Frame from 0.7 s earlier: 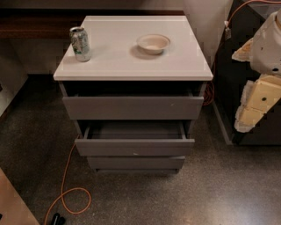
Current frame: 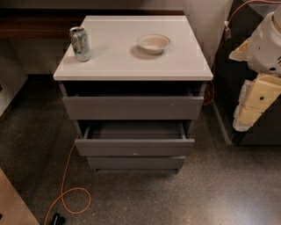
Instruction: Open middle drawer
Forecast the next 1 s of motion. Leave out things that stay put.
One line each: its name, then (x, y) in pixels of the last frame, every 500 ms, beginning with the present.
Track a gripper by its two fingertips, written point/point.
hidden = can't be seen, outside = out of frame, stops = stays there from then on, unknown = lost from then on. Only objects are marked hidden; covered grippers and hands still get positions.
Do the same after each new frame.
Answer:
robot gripper: (231, 57)/(237, 127) (233, 58)/(243, 128) (250, 50)/(268, 127)

